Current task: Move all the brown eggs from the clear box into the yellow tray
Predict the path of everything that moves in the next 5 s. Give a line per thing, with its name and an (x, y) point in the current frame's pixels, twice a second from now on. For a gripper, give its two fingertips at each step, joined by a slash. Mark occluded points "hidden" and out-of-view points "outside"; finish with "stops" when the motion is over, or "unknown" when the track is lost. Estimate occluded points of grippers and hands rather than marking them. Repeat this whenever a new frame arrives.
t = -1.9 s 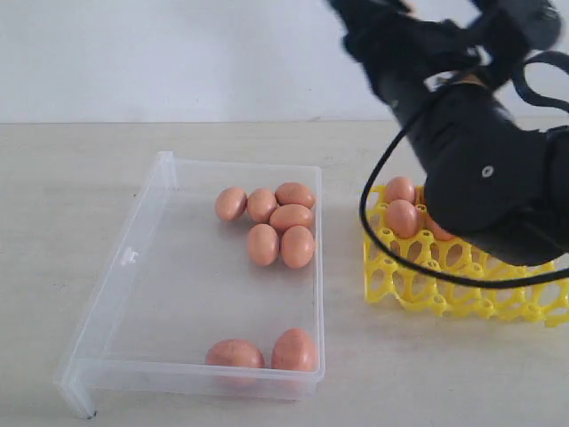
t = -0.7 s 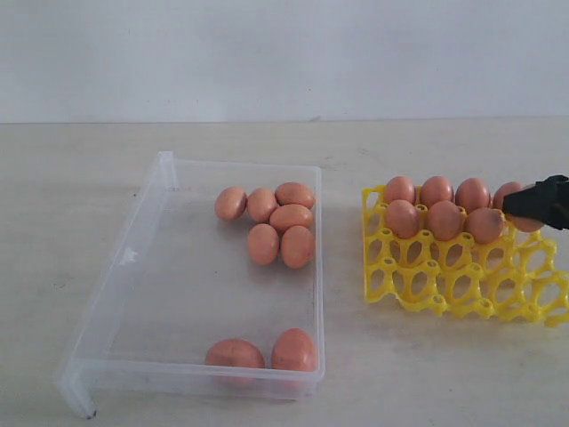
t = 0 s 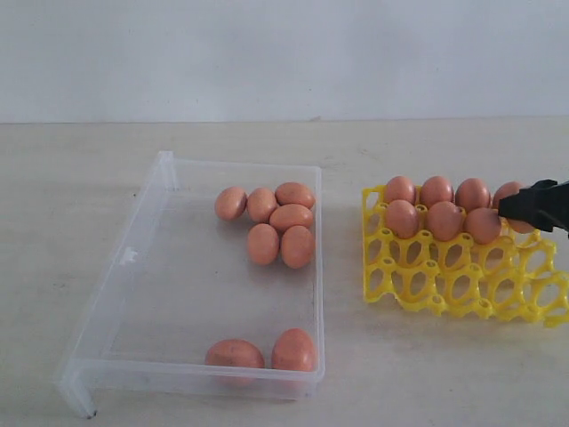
brown egg: (522, 214) (515, 215) (515, 227) (515, 232) (516, 232) (516, 232) (516, 232) (516, 232) (516, 232) (516, 232) hidden
yellow egg tray: (463, 255) (457, 256) (455, 256) stops
robot's right gripper: (506, 205)/(535, 210) (497, 209)/(528, 210) (492, 207)/(532, 209) (494, 158)/(529, 178) outside (299, 191)/(299, 191) (246, 217)/(246, 217) (242, 229)/(243, 229) (215, 229)/(260, 203) (242, 234)/(287, 218) (233, 247)/(278, 234)

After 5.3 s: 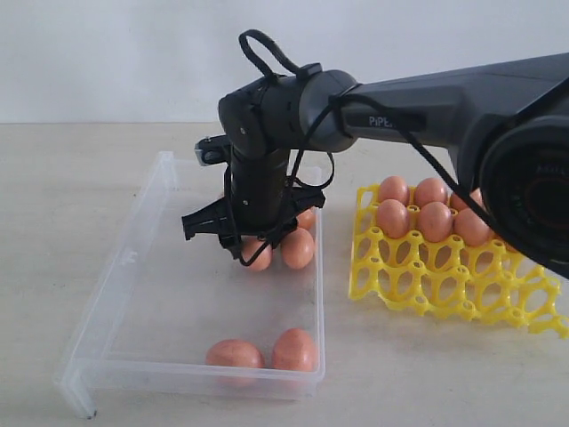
brown egg: (256, 251) (205, 81) hidden hidden (479, 140) (432, 213) (416, 219) (393, 231) (392, 246) stops
robot's right gripper: (237, 252)/(273, 242) (176, 74)/(222, 68) (194, 75)/(244, 70) outside (464, 116)/(480, 123) (417, 195)/(432, 196) (380, 236)/(397, 214) (376, 234)/(394, 211) (371, 231)/(393, 206) (252, 102)/(252, 102) (202, 176)/(210, 165)

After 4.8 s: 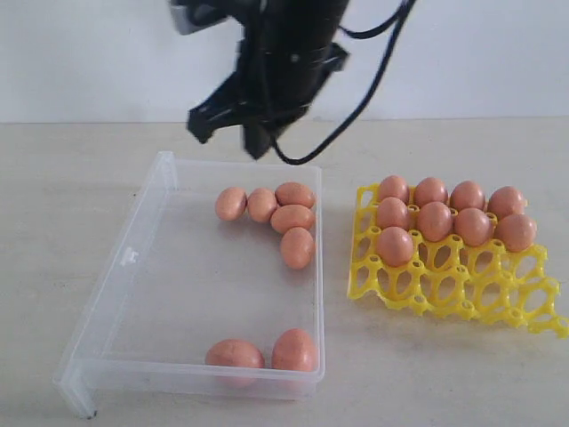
brown egg: (261, 205) (261, 205) (261, 205) (261, 205) (251, 206) (163, 81) hidden (499, 123) (474, 160) (441, 211) (434, 232)
brown egg: (230, 204) hidden (230, 204) (221, 201) (222, 205) (229, 195) (236, 203) (257, 208) (264, 209) stops
robot's right gripper: (270, 147)/(270, 147) (235, 233)/(250, 195) (237, 207)/(271, 179) (238, 209)/(278, 192) (241, 217)/(273, 205) (137, 87)/(182, 73) outside (545, 56)/(560, 73) (429, 202)/(445, 195) (422, 239)/(441, 225) (418, 233)/(438, 219)

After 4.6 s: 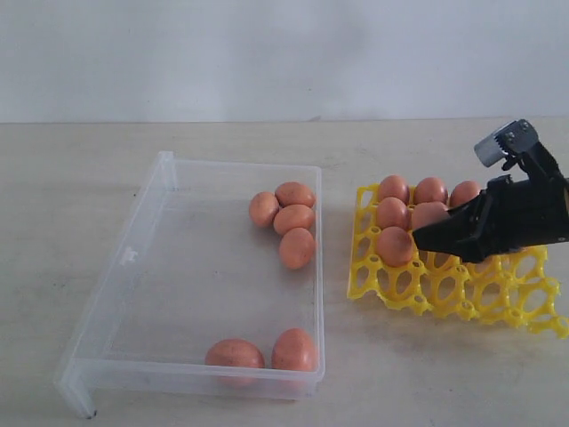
brown egg: (432, 225) (434, 235) (437, 244) (438, 252) stops
brown egg: (264, 209) (264, 209) (264, 209) (264, 209) (264, 209) (264, 209) (264, 209) (264, 209) (256, 208) (240, 157) hidden
robot's right gripper: (418, 239)/(437, 223) (419, 234)/(440, 220) (417, 234)/(444, 217) (396, 168)/(402, 167) (222, 28)/(222, 28) (214, 129)/(214, 128) (219, 193)/(262, 178) (234, 192)/(276, 190) (240, 217)/(278, 215) (227, 174)/(261, 169) (257, 145)/(297, 139)

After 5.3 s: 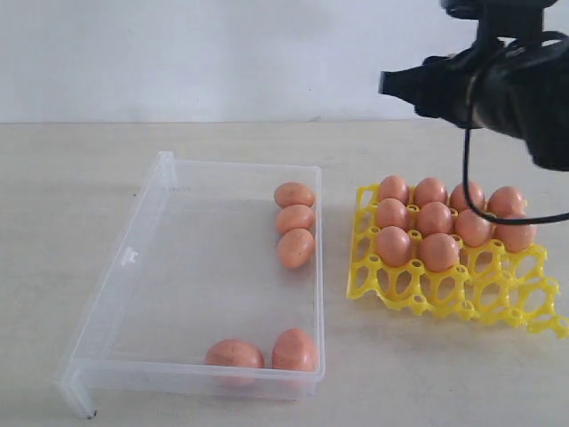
brown egg: hidden hidden hidden (481, 57) (481, 127) (482, 214) (480, 229) (479, 234) (480, 257) stops
robot's right gripper: (420, 83)/(465, 85) (548, 48)/outside outside (463, 83)/(481, 99) (481, 169)/(497, 174) (465, 245)/(493, 238) (466, 241)/(494, 234) (461, 237)/(489, 232) (460, 238)/(492, 233) (432, 153)/(451, 151) (296, 14)/(296, 14)

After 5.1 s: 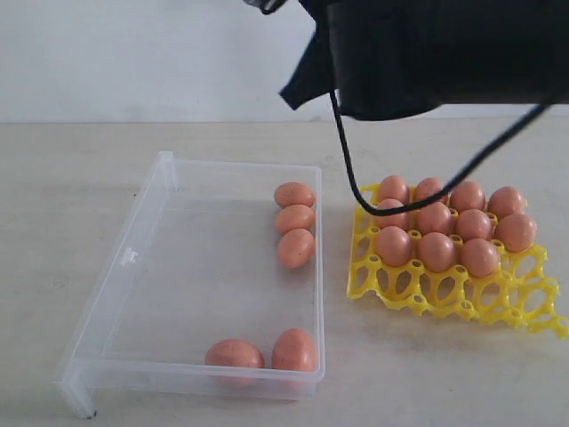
brown egg: (295, 248) (295, 248) (295, 248) (295, 248) (295, 248) (295, 248) (293, 249) (293, 251) (297, 252) (297, 252) (218, 100)
robot's right gripper: (354, 24)/(354, 24) outside outside (297, 174)/(297, 173) (265, 259)/(261, 229) (280, 286)/(271, 234) (297, 271)/(290, 233) (297, 264)/(290, 222) (282, 279)/(293, 238) (280, 267)/(302, 240) (194, 90)/(238, 87)

